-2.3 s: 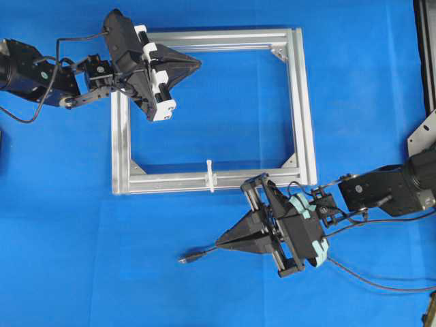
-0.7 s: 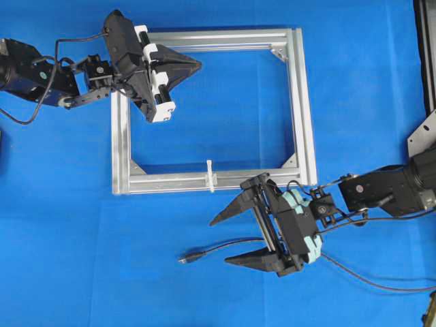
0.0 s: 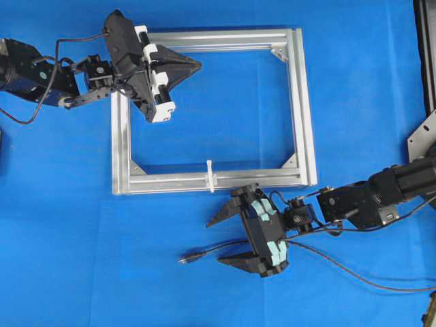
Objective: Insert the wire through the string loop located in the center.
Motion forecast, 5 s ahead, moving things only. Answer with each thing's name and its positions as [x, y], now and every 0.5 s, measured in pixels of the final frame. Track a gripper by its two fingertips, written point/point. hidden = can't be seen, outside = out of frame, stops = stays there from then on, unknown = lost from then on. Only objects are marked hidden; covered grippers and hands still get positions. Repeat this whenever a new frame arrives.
black wire with USB plug: [310, 251] [309, 249] [309, 246] [309, 245] [309, 243] [309, 243] [309, 243] [309, 243] [315, 240] [329, 232] [338, 222]
robot's right gripper: [219, 266]/[207, 226] [216, 257]/[210, 237] [213, 248]/[212, 247] [213, 250]/[213, 249] [217, 250]/[217, 249] [218, 250]/[217, 249] [218, 250]/[217, 249] [217, 251]/[217, 250] [219, 250]/[219, 249] [252, 237]/[252, 236] [262, 232]/[262, 231]

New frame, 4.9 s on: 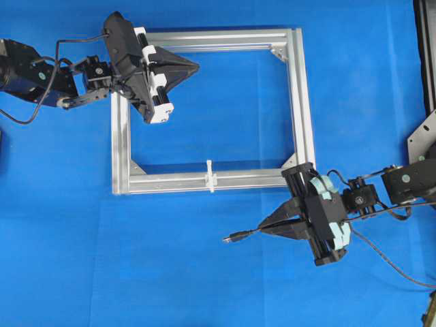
black wire with USB plug: [339, 225] [338, 208] [333, 190] [332, 187] [332, 187] [332, 187] [332, 187] [330, 188] [323, 190] [313, 193] [309, 194]
robot's right gripper: [262, 232]/[262, 231] [257, 202]/[257, 201] [254, 174]/[254, 173] [254, 173]/[254, 172] [254, 174]/[254, 173] [254, 173]/[254, 172] [254, 173]/[254, 172] [253, 173]/[253, 172] [233, 176]/[233, 174] [216, 177]/[216, 176] [216, 177]/[216, 176]

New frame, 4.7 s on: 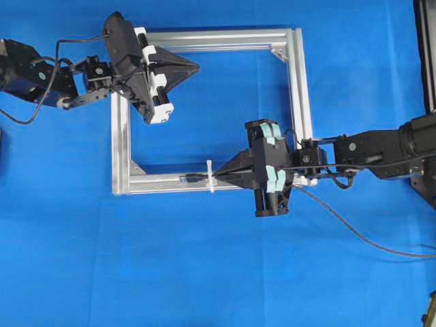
robot's left gripper: [195, 71]/[196, 73] [195, 92]/[196, 95] [196, 157]/[196, 160] [194, 175]/[194, 178] [195, 167]/[189, 208] [192, 163]/[188, 208] [196, 162]/[194, 206] [196, 163]/[194, 206] [195, 180]/[195, 186] stops

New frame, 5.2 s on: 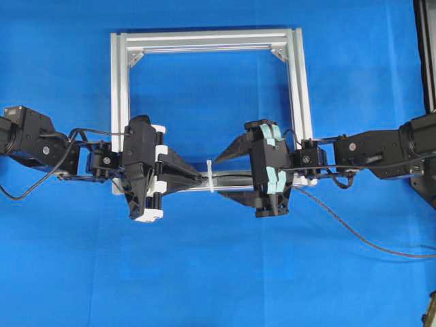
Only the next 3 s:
black wire with USB plug: [309, 194] [300, 198] [267, 217] [258, 217] [258, 217] [261, 219] [261, 219]
robot's left gripper: [195, 179]/[195, 186] [185, 178]/[184, 185] [125, 174]/[124, 180] [98, 170]/[97, 177] [93, 164]/[91, 179] [92, 151]/[87, 193] [99, 150]/[94, 194]
robot's right gripper: [217, 194]/[215, 161] [217, 201]/[215, 154] [218, 201]/[216, 154] [219, 201]/[217, 154] [219, 201]/[217, 154] [219, 201]/[217, 154] [224, 197]/[222, 148]

